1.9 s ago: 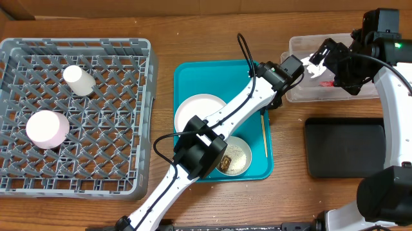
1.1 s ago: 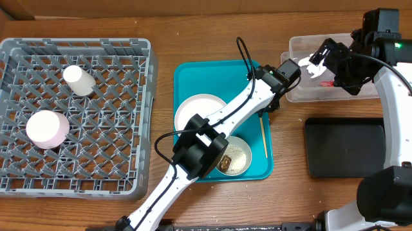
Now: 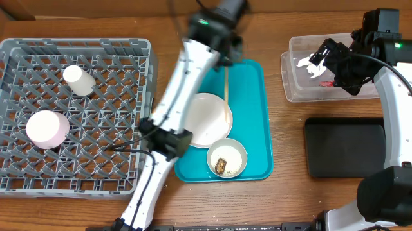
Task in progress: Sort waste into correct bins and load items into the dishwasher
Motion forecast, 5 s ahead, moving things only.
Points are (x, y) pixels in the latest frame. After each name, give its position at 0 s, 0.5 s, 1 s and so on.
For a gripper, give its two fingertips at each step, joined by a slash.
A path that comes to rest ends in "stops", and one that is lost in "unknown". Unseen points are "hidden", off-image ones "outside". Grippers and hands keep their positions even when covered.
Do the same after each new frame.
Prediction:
wooden chopstick: (227, 92) (162, 65) (129, 74) (133, 86) (135, 98) hidden hidden hidden hidden hidden hidden
robot's left gripper: (227, 61)/(227, 61) (159, 33)/(159, 33) (129, 46)/(129, 46) (138, 64)/(138, 64) (140, 75)/(140, 75) (132, 77)/(144, 76) (142, 47)/(156, 43) (211, 69)/(222, 67) (231, 88)/(241, 87) (232, 110)/(239, 110) (233, 116)/(237, 115)

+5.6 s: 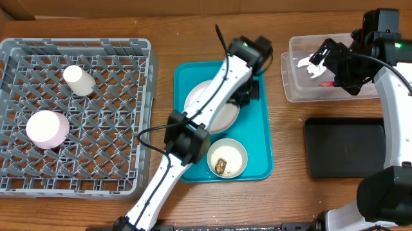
pale pink plate: (212, 107) (188, 84) (157, 70) (127, 56) (119, 58) (120, 64) (121, 71) stops
robot's left gripper: (240, 103)/(240, 103) (173, 33)/(173, 33) (122, 38)/(122, 38) (119, 55)/(119, 55) (130, 63)/(130, 63) (127, 68)/(130, 68) (104, 65)/(115, 60) (88, 60)/(117, 57) (145, 86)/(177, 89) (93, 94)/(133, 82) (19, 126)/(45, 87)
robot's right gripper: (311, 60)/(336, 80) (311, 60)/(336, 80) (311, 60)/(336, 81) (311, 60)/(336, 81) (311, 60)/(336, 81) (311, 60)/(336, 80) (311, 60)/(336, 81) (311, 60)/(336, 81) (311, 60)/(336, 81) (311, 60)/(336, 81) (273, 79)/(297, 96)

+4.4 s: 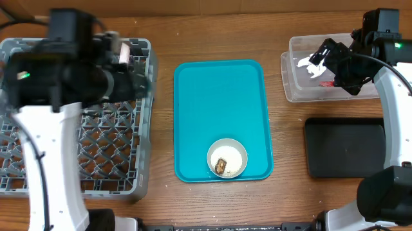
small grey bowl: (227, 158) (227, 158) (227, 158) (227, 158) (227, 158) (227, 158) (229, 156) (239, 151) (264, 140) (319, 127) (354, 131)
brown food scrap: (220, 166) (220, 166) (220, 166) (220, 166) (220, 166) (220, 166) (222, 165) (233, 161) (257, 149) (310, 132) (348, 135)
white rice: (227, 160) (227, 160) (227, 160) (227, 160) (227, 160) (227, 160) (229, 158) (239, 154) (264, 144) (317, 131) (352, 134)
robot's left gripper: (111, 94)/(150, 87) (17, 127)/(44, 88) (26, 122)/(50, 85) stops
robot's right gripper: (311, 60)/(336, 81) (285, 70)/(307, 89) (211, 132)/(245, 131) (200, 148)/(224, 150) (200, 150)/(218, 153) (200, 156)/(212, 157) (207, 159)/(209, 159) (219, 154)/(219, 154) (240, 144)/(240, 144) (305, 117)/(305, 117) (341, 117)/(341, 117)

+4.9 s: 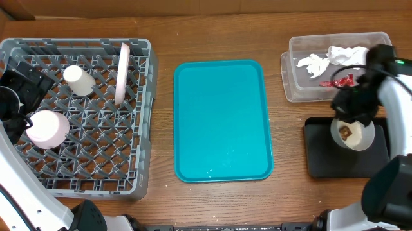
small grey bowl: (353, 130) (361, 136) (357, 136) (354, 135) (361, 135) (365, 136) (366, 134) (368, 132) (371, 130) stops
brown food scrap: (345, 133) (362, 142) (360, 151) (361, 161) (362, 165) stops
white rice: (350, 132) (364, 142) (361, 150) (359, 155) stops
robot's right gripper: (336, 117)/(336, 117) (357, 119)/(357, 120) (361, 123)/(361, 123) (363, 122)/(363, 122) (373, 123)/(373, 123) (380, 125)/(380, 125) (382, 122)/(382, 122) (382, 123)/(382, 123) (386, 123)/(386, 123) (387, 121)/(387, 121) (389, 119)/(389, 119)

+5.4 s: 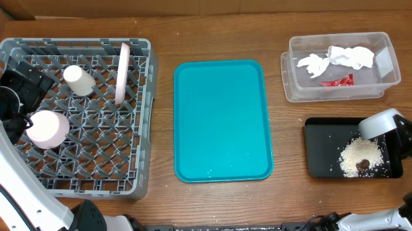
small grey bowl: (379, 124) (373, 129) (370, 130) (347, 112) (275, 102) (211, 121) (201, 128) (192, 136) stops
robot's left gripper: (27, 122)/(50, 85) (27, 122)/(50, 85) (27, 122)/(50, 85) (27, 122)/(50, 85) (27, 122)/(50, 85) (27, 122)/(50, 85) (27, 122)/(50, 85) (27, 122)/(51, 85) (27, 122)/(51, 85) (79, 93)/(101, 64) (199, 122)/(224, 125)
robot's right gripper: (393, 117)/(393, 117) (387, 121)/(387, 121) (384, 122)/(384, 122) (357, 100)/(357, 100) (253, 95)/(253, 95) (200, 126)/(200, 126) (187, 134)/(189, 134) (191, 113)/(223, 117) (322, 55)/(347, 81) (373, 56)/(391, 88) (374, 56)/(392, 88)

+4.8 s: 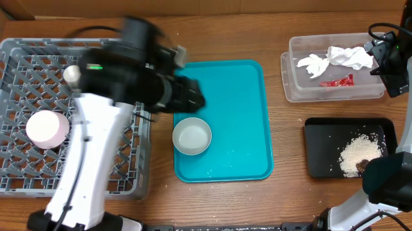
small grey bowl: (192, 136) (192, 136) (192, 136) (191, 142) (165, 125) (121, 89) (80, 109) (82, 103) (88, 107) (89, 110) (82, 114)
robot's left gripper: (171, 100)/(196, 98) (213, 139)/(227, 141) (203, 135)/(217, 137) (211, 146)/(213, 146) (215, 126)/(215, 126) (136, 77)/(136, 77) (81, 96)/(81, 96) (79, 99)/(79, 99) (87, 106)/(87, 106) (89, 108)/(89, 108) (81, 116)/(81, 112)

